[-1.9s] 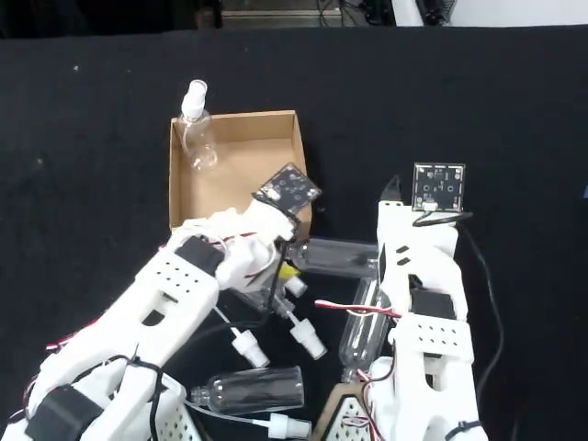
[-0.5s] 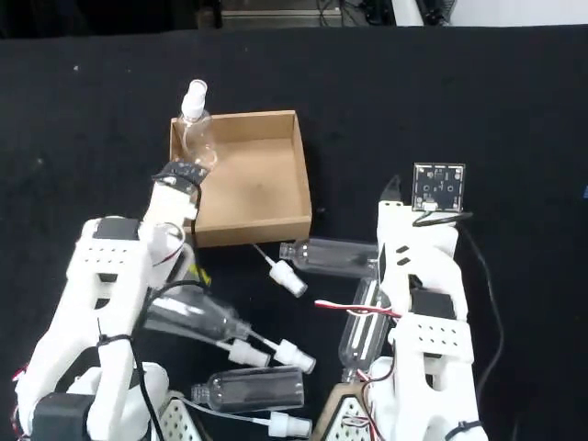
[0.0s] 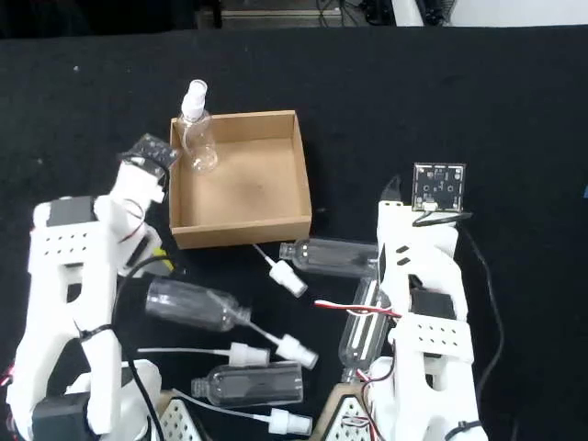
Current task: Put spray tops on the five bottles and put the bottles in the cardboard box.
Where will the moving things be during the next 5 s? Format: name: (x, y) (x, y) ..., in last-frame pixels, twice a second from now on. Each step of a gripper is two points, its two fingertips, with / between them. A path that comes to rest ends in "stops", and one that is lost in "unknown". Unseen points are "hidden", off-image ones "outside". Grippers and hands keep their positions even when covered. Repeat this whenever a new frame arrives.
clear plastic bottle: (197, 306) (208, 287) (207, 287) (206, 288) (202, 288) (191, 294) (161, 298) (64, 303) (4, 283) (6, 274) hidden
white spray top with tube: (277, 342) (286, 330) (286, 330) (286, 330) (286, 330) (300, 296) stops
left gripper: (136, 255)/(173, 269) (197, 266)/(193, 322) (209, 269)/(208, 322) (222, 272)/(224, 322) (223, 273)/(226, 321) (211, 274)/(218, 318) (168, 278)/(180, 321) (76, 272)/(103, 295) (9, 268)/(47, 292) (4, 259)/(40, 286) (7, 258)/(45, 283)

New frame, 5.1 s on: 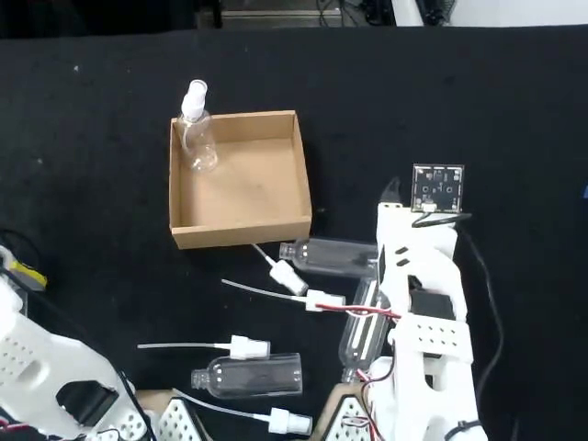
clear plastic bottle: hidden hidden (61, 268) (87, 268) (90, 271) (77, 263) (77, 258) (85, 259) (94, 260) (96, 258) (84, 246)
white spray top with tube: (300, 296) (300, 296) (300, 296) (300, 296) (300, 296) (300, 296) (298, 297) (297, 299) (295, 301) (293, 297) (358, 264)
left gripper: (7, 257)/(46, 283) (2, 257)/(37, 281) (75, 228)/(112, 248) (103, 231)/(140, 257) (110, 236)/(146, 265) (84, 228)/(124, 242) (71, 220)/(112, 224) (73, 220)/(114, 222) (75, 220)/(116, 220) (74, 220)/(115, 217) (64, 219)/(110, 215)
right gripper: (397, 177)/(406, 178) (397, 177)/(406, 178) (397, 177)/(406, 178) (396, 181)/(406, 182) (380, 203)/(396, 198) (334, 262)/(354, 244) (312, 298)/(330, 275) (314, 308)/(330, 287) (317, 318)/(329, 299) (317, 318)/(328, 300) (366, 285)/(384, 274)

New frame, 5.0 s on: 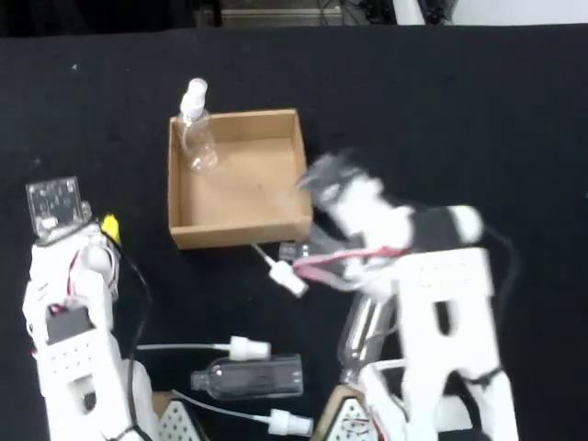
clear plastic bottle: (84, 246) (80, 226) (92, 214) (71, 217) (76, 217) (82, 218) (85, 218) stops
white spray top with tube: (358, 264) (459, 218) (484, 225) (474, 227) (475, 234) (476, 242) hidden hidden (478, 256) (478, 259) hidden
left gripper: (64, 219)/(110, 215) (52, 201)/(100, 191) (64, 191)/(110, 180) (22, 207)/(57, 174) (29, 204)/(67, 175) (36, 201)/(77, 175) (40, 200)/(82, 175) stops
right gripper: (366, 285)/(384, 274) (454, 250)/(475, 248) (461, 248)/(482, 257) (452, 252)/(472, 258) (458, 261)/(476, 259) (464, 270)/(481, 259) (466, 284)/(477, 267) (466, 288)/(475, 273) (465, 261)/(485, 261) (465, 272)/(485, 265) (464, 274)/(482, 263)

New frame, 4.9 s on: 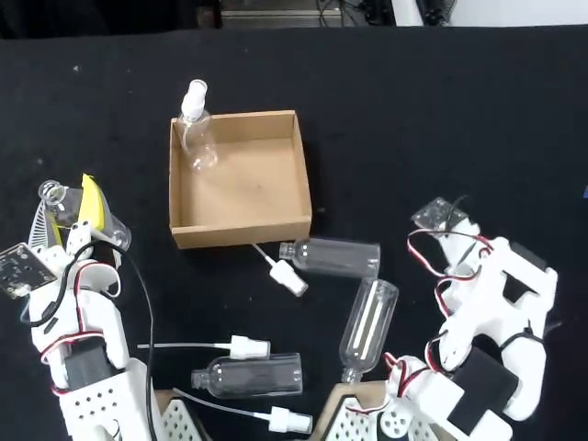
clear plastic bottle: (87, 218) (85, 212) (113, 205) (135, 197) (164, 194) (208, 200) (231, 207) stops
white spray top with tube: hidden (505, 225) (439, 174) (359, 103) (327, 77) (321, 82) (298, 102) (261, 121) (247, 118) (242, 138) (243, 167)
left gripper: (43, 199)/(84, 174) (40, 194)/(82, 168) (71, 184)/(116, 162) (94, 172)/(143, 155) (138, 163)/(189, 161) (198, 162)/(249, 179) (226, 169)/(274, 190) stops
right gripper: (459, 285)/(476, 272) (482, 230)/(505, 225) (423, 166)/(454, 163) (339, 98)/(378, 91) (305, 69)/(346, 58) (300, 74)/(343, 61) (276, 98)/(322, 80) (239, 119)/(286, 97) (226, 115)/(267, 92) (223, 140)/(257, 115) (256, 148)/(288, 122)

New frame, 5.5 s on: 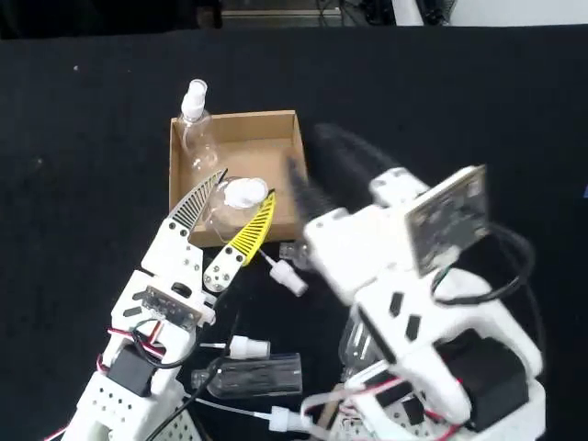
clear plastic bottle: (231, 207) (231, 207) (231, 207) (223, 203) (182, 187) (174, 175) (186, 170) (193, 170) (196, 172) stops
white spray top with tube: (243, 196) (243, 196) (243, 196) (229, 191) (156, 169) (141, 145) (160, 135) (172, 135) (181, 135) (188, 134) (189, 134)
left gripper: (226, 169)/(274, 190) (226, 169)/(274, 190) (226, 169)/(274, 190) (212, 168)/(261, 184) (141, 164)/(199, 155) (128, 149)/(184, 134) (149, 139)/(198, 128) (162, 138)/(207, 130) (170, 138)/(213, 133) (174, 134)/(216, 133) (176, 133)/(221, 134)
right gripper: (289, 156)/(319, 129) (372, 158)/(390, 156) (366, 181)/(378, 181) (362, 189)/(373, 188) (359, 195)/(370, 194) (362, 197)/(373, 196) (365, 196)/(376, 195) stops

